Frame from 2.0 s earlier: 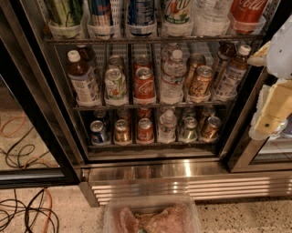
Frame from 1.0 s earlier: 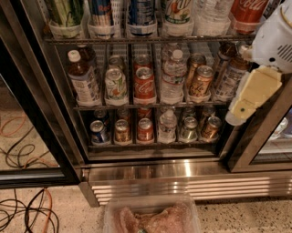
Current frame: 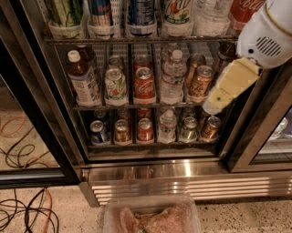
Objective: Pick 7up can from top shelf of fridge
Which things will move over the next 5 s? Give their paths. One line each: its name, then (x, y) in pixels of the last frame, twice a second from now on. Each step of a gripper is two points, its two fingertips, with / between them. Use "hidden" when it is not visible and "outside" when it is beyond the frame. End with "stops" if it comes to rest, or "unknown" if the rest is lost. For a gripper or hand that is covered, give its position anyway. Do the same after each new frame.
robot gripper with yellow fingers: (209, 110)/(229, 59) (192, 100)/(218, 59) (183, 95)/(211, 58) (176, 88)/(204, 54) (163, 72)/(195, 46) (161, 67)/(193, 42) (157, 61)/(190, 36) (149, 49)/(183, 28) (146, 43)/(180, 24) (146, 39)/(181, 22) (150, 34)/(186, 19)

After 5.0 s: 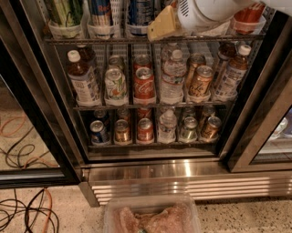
white and green 7up can: (177, 8) (177, 8) (177, 8) (177, 8) (177, 8) (177, 8) (177, 8) (179, 8) (180, 8) (181, 7) (183, 4)
robot gripper with yellow fingers: (150, 34)/(186, 19) (153, 27)/(190, 14) (154, 20)/(193, 9) (155, 14)/(194, 5) (156, 10)/(195, 2) (158, 5)/(195, 0) (159, 1)/(196, 0) (160, 0)/(196, 0) (162, 0)/(196, 0) (162, 0)/(196, 0) outside

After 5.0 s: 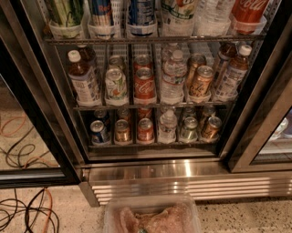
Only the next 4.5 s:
white and green 7up can: (183, 4) (185, 1) (186, 0) (185, 1) (188, 4) (195, 19) (194, 23) (195, 29) (193, 51) (192, 67)
robot gripper with yellow fingers: outside outside outside outside outside (176, 10)/(215, 14) (173, 10)/(211, 13) (174, 16)/(212, 19) (173, 35)/(211, 39) (171, 50)/(211, 54)

